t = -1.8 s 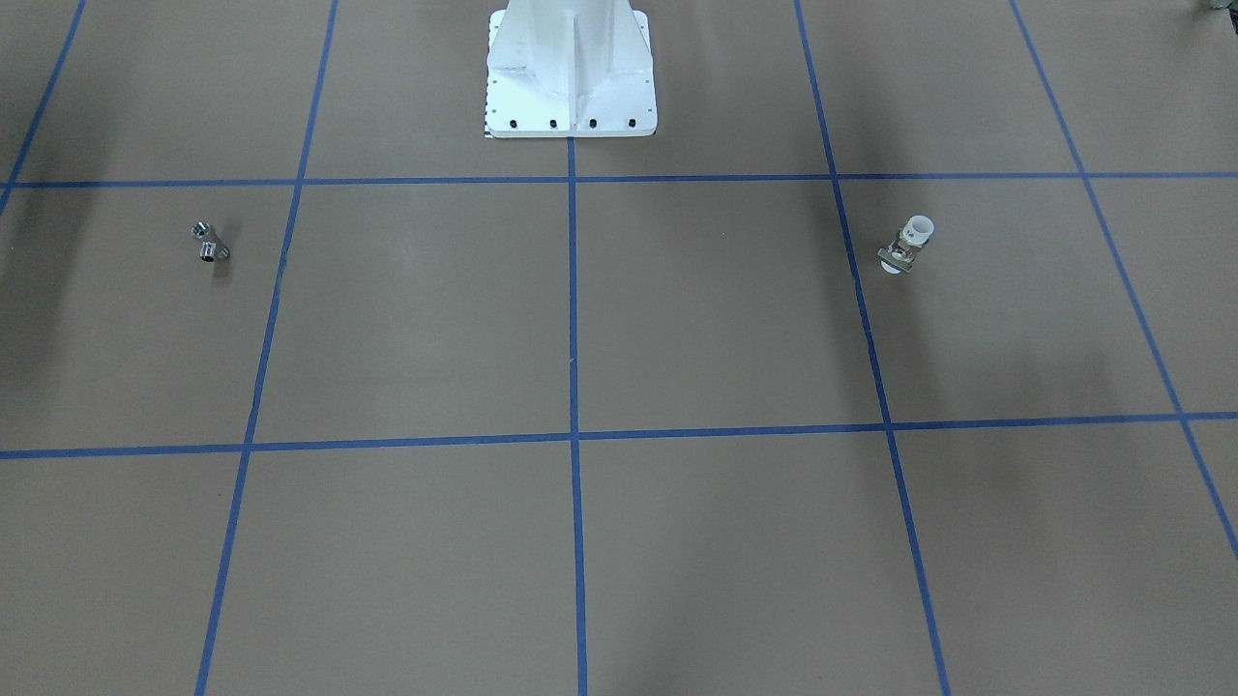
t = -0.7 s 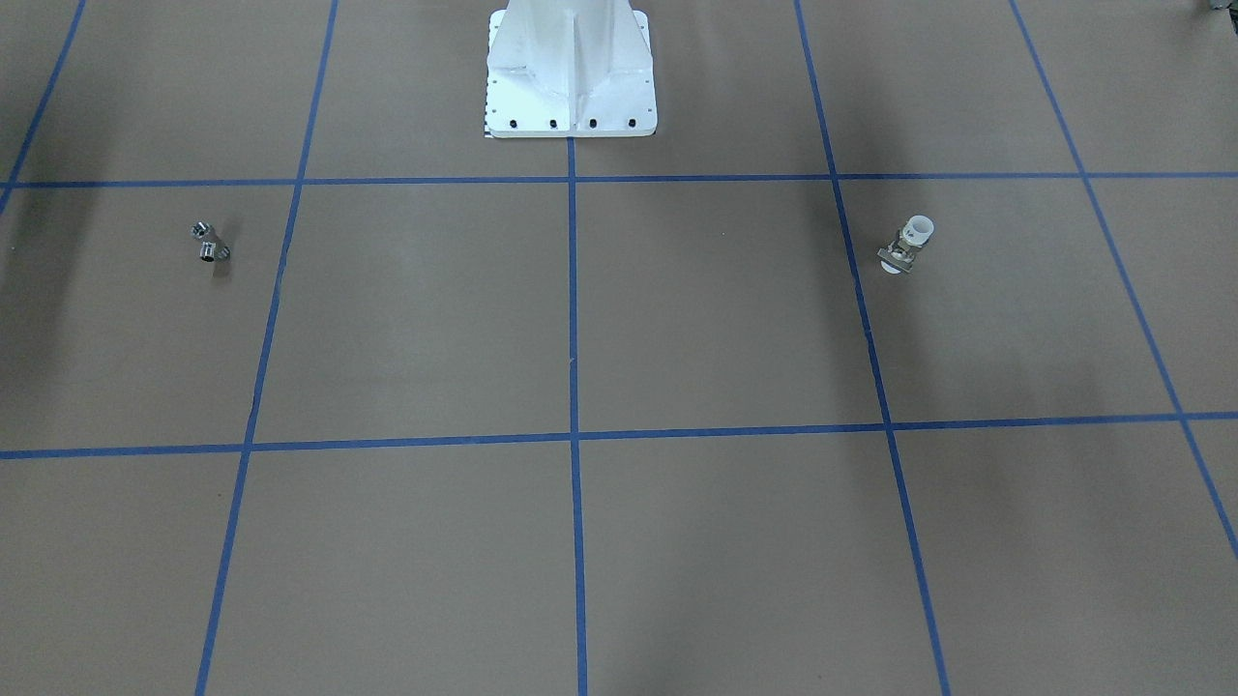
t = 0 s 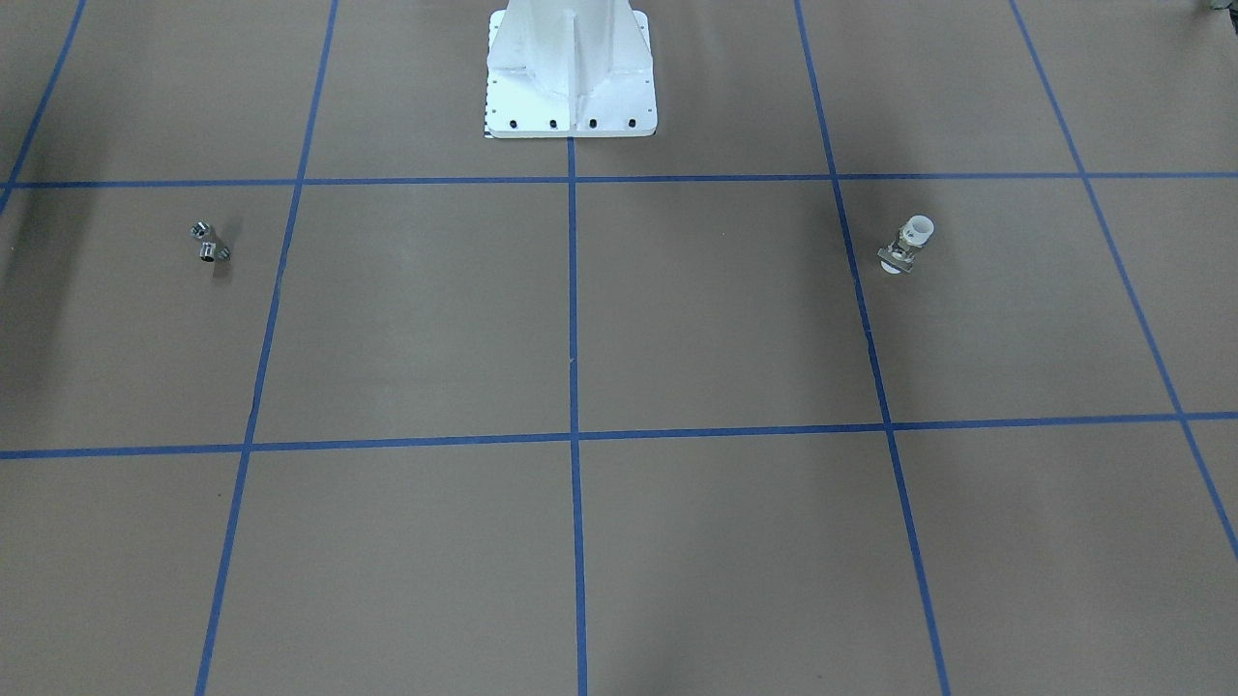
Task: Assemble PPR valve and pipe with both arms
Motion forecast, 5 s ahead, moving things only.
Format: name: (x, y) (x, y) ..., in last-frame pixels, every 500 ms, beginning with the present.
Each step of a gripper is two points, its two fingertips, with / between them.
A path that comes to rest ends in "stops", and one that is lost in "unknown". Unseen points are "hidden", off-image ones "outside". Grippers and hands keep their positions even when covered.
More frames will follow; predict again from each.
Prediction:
white PPR valve: (905, 246) (905, 246) (905, 246) (905, 246) (905, 246) (905, 245) (903, 245) (902, 244) (857, 253) (771, 273) (676, 295)
robot's left gripper: outside (1205, 278)/(1128, 247) (1071, 262)/(1004, 240) (968, 251)/(905, 236) (946, 248)/(883, 237) (942, 244)/(879, 235) (943, 244)/(888, 237) (921, 245)/(891, 241) (884, 251)/(853, 246) (775, 268)/(743, 267) (648, 288)/(618, 295)

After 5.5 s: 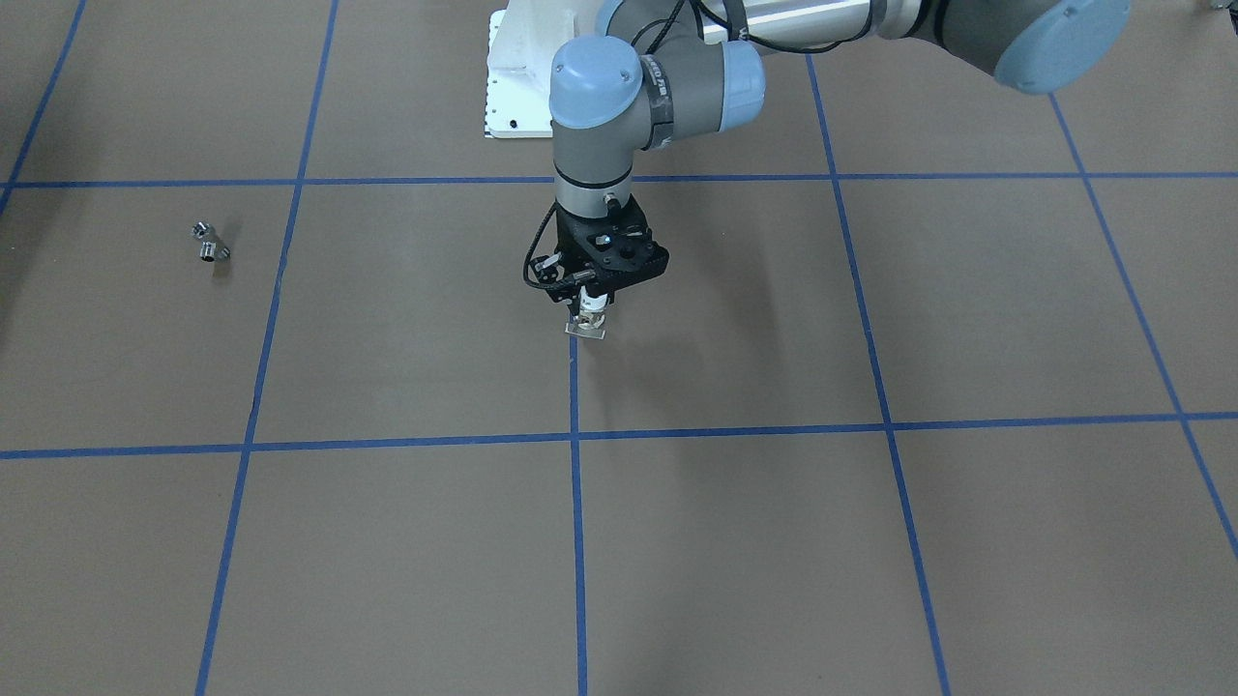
robot's left gripper: (607, 303)/(577, 314) (587, 310)/(557, 322) (590, 312)/(559, 323) (604, 303)/(546, 319) (650, 260)/(579, 269) (831, 210)/(751, 208) (1152, 222)/(1050, 211) outside outside stops
robot's right gripper: outside outside outside outside outside outside outside outside (30, 234)/outside (117, 232)/(40, 239) (201, 237)/(129, 240)

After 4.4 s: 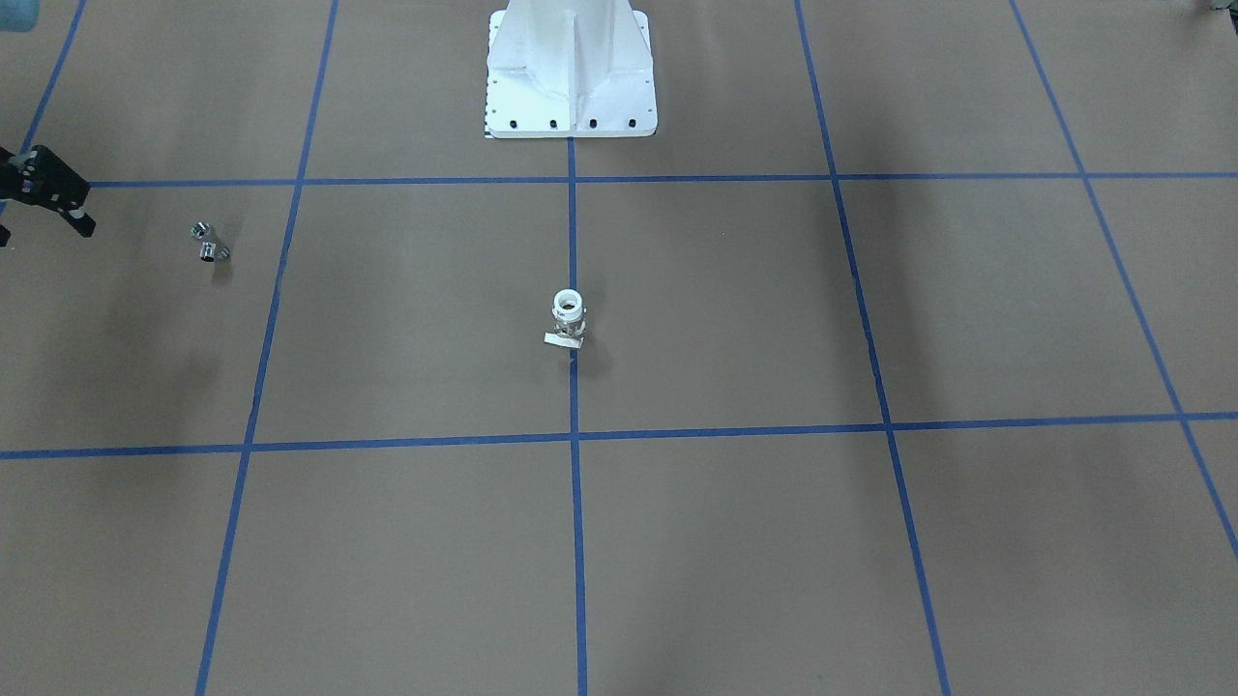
chrome pipe fitting: (209, 242) (209, 242) (209, 242) (209, 242) (209, 242) (214, 245) (226, 254) (239, 263) (301, 272) (394, 282) (487, 291)
robot's right gripper: (89, 232)/(11, 241) (187, 235)/(114, 238) (223, 238)/(151, 243) (228, 242)/(162, 246) (227, 238)/(180, 242) (227, 237)/(182, 241) (219, 238)/(200, 240) (240, 249)/(220, 251) (298, 285)/(277, 286) (388, 280)/(364, 281) (498, 289)/(475, 288)

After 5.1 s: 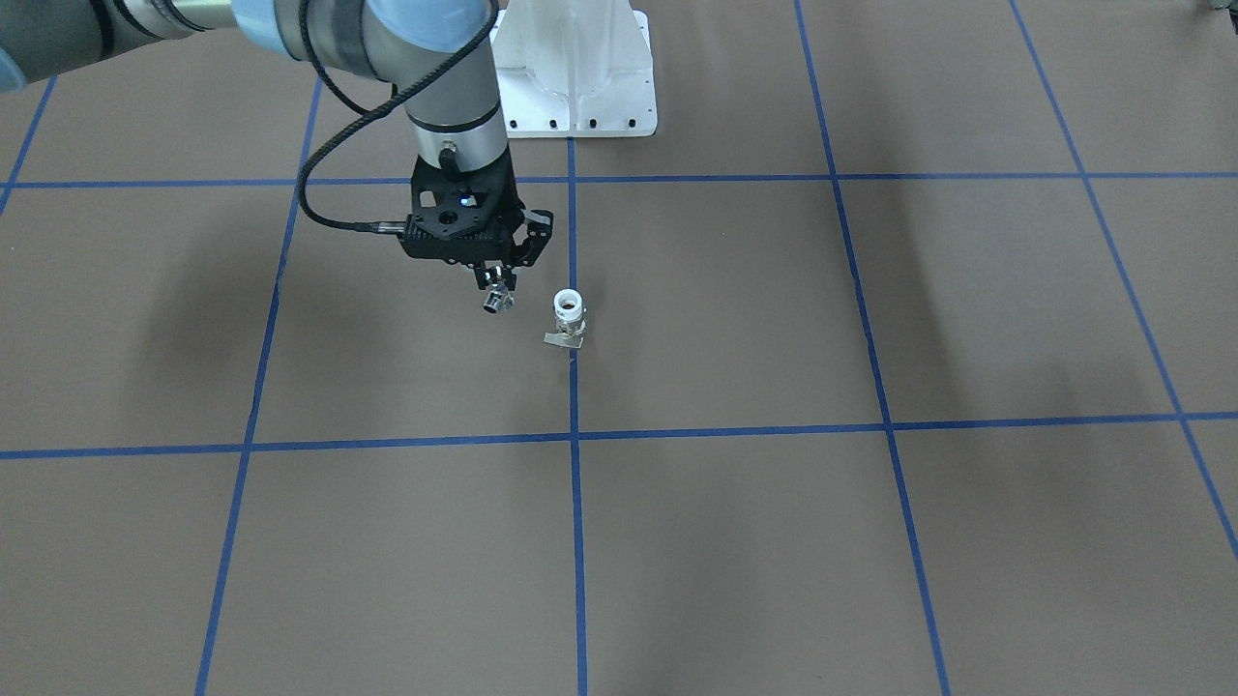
chrome pipe fitting: (497, 292) (525, 293) (552, 293) (565, 293) stops
robot's right gripper: (510, 289)/(487, 288) (580, 289)/(558, 287) (581, 290)/(559, 288) (577, 290)/(555, 287) (578, 288)/(557, 286) (578, 287)/(557, 285) (586, 290)/(545, 286) (604, 288)/(529, 280) (572, 302)/(488, 298) (371, 362)/(270, 370) (96, 355)/outside

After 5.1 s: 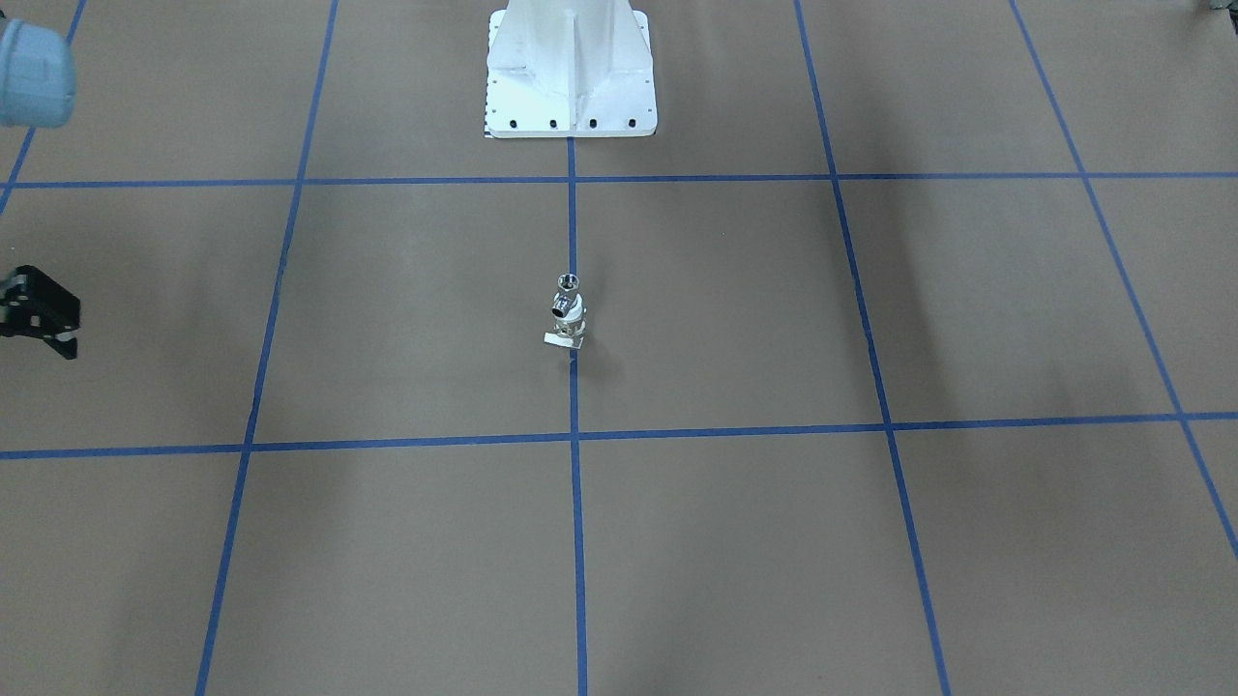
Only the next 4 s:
robot's right gripper: (71, 351)/outside outside outside outside stops

